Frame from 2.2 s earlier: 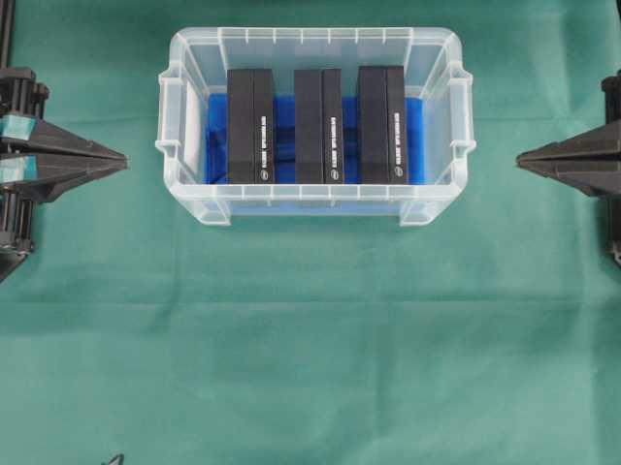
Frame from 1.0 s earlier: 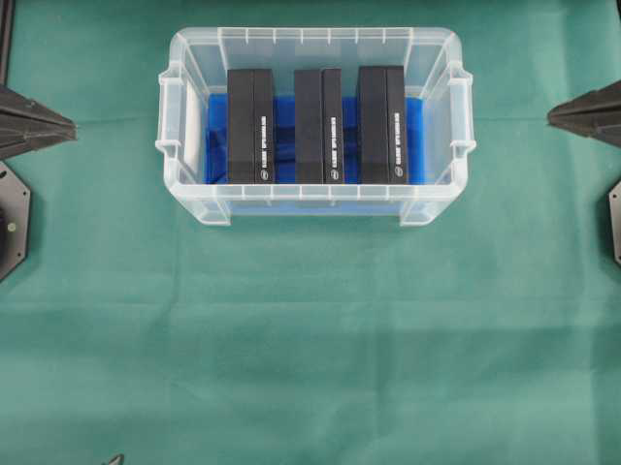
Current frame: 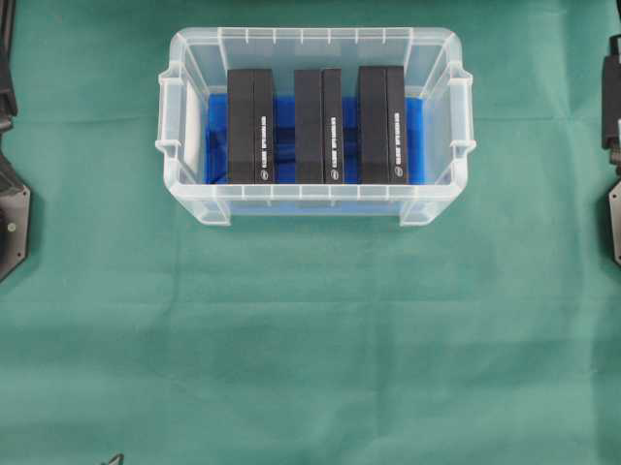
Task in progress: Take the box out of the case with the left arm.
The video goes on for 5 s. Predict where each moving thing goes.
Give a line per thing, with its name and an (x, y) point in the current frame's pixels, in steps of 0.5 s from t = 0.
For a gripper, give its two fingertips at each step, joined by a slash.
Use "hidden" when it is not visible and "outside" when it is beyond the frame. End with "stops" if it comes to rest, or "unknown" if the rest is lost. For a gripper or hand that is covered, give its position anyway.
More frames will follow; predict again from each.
robot's left gripper: (14, 184)/(15, 185) (7, 184)/(7, 185) outside outside outside outside/(37, 109) outside/(40, 106) outside/(53, 107) (78, 103)/(156, 108) (206, 95)/(286, 99) (270, 98)/(350, 102)

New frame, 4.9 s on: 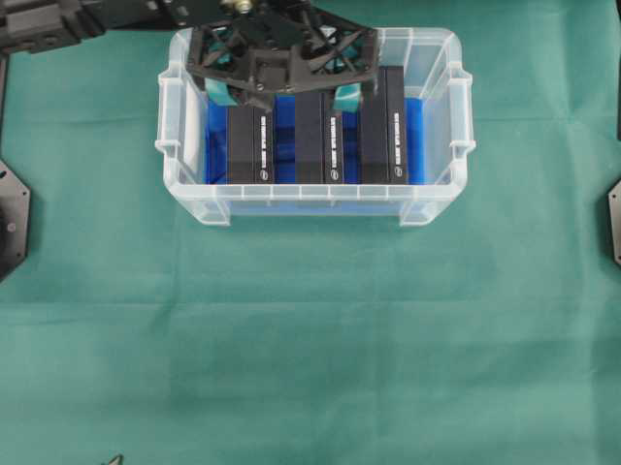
robot's left gripper: (268, 97)/(348, 101) (273, 97)/(352, 102) (284, 95)/(362, 101) (284, 95)/(361, 100) (284, 94)/(361, 99) (285, 95)/(362, 100) (279, 100)/(354, 106) (285, 114)/(354, 118) (287, 118)/(354, 120) (286, 126)/(351, 129) (296, 127)/(342, 128)

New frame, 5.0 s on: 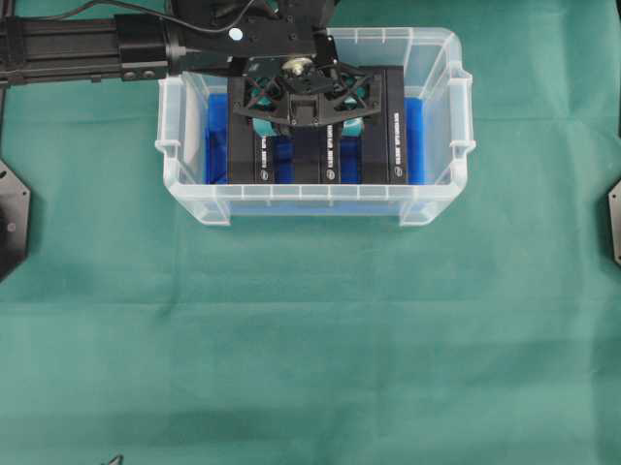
black camera box: (316, 134) (314, 133) (310, 131) (319, 108) (312, 90) (306, 82) (306, 82) (306, 83) (306, 89) (313, 168) (310, 233)
robot's left gripper: (296, 127)/(342, 128) (301, 129)/(341, 129) (295, 126)/(335, 127) (300, 88)/(347, 89) (283, 59)/(334, 59) (282, 58)/(334, 58) (282, 57)/(334, 58) (282, 58)/(334, 58) (281, 61)/(334, 61) (289, 140)/(343, 141) (278, 264)/(334, 264)

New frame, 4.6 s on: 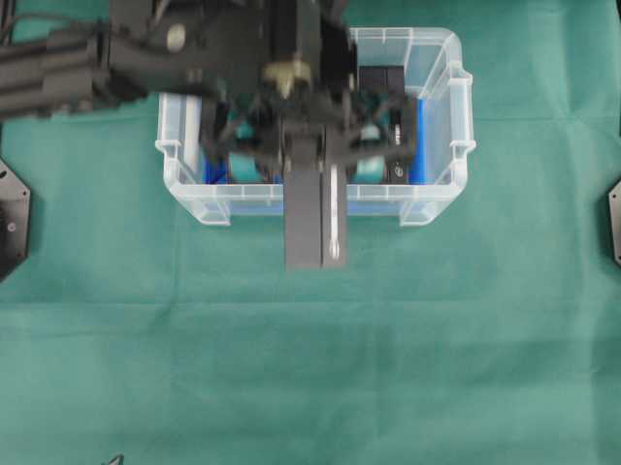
black camera box: (314, 192) (309, 245) (303, 298) (300, 316) (299, 312) (303, 320) (302, 324) (303, 323) (309, 316) stops
robot's left gripper: (289, 168)/(344, 169) (273, 286)/(330, 286) (271, 293)/(328, 294) (281, 298)/(334, 298) (279, 305)/(325, 304) (289, 317)/(331, 316) (286, 319)/(327, 318) (286, 319)/(327, 320) (274, 319)/(342, 319) (285, 311)/(361, 315) (278, 299)/(358, 303)

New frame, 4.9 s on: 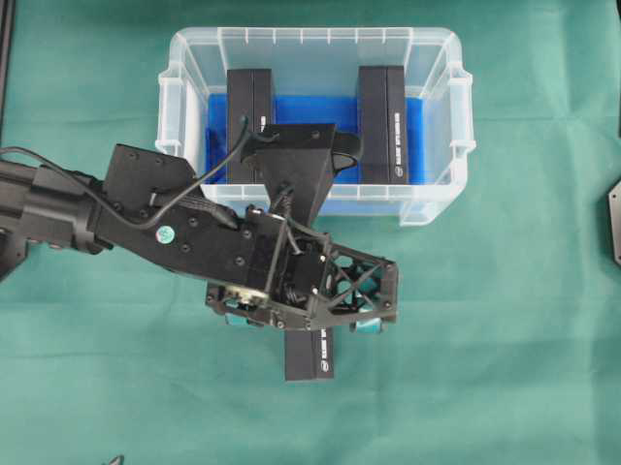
robot's left gripper: (283, 300)/(364, 304) (185, 295)/(267, 304) (45, 268)/(122, 275) (29, 247)/(104, 252) (34, 148)/(109, 151) (30, 109)/(104, 111) (107, 93)/(183, 97) (207, 89)/(285, 97) (216, 97)/(294, 105) (212, 100)/(290, 109) (211, 97)/(289, 105)

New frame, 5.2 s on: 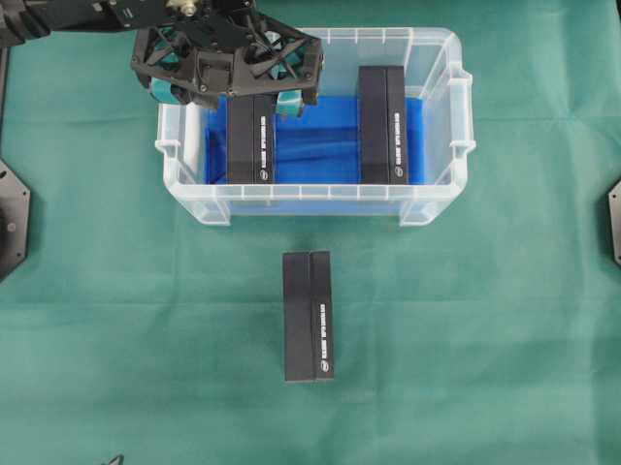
black camera box: (250, 134) (250, 134) (250, 134) (253, 134) (254, 134) (254, 133) (250, 133) (247, 132) (243, 126) (234, 104) (227, 95)
robot's left gripper: (212, 97)/(290, 106) (211, 100)/(287, 108) (214, 108)/(286, 115) (222, 124)/(288, 131) (231, 131)/(295, 137) (232, 132)/(293, 137) (242, 134)/(282, 137) (236, 136)/(276, 138) (226, 121)/(270, 123) (207, 78)/(256, 78) (196, 63)/(249, 62)

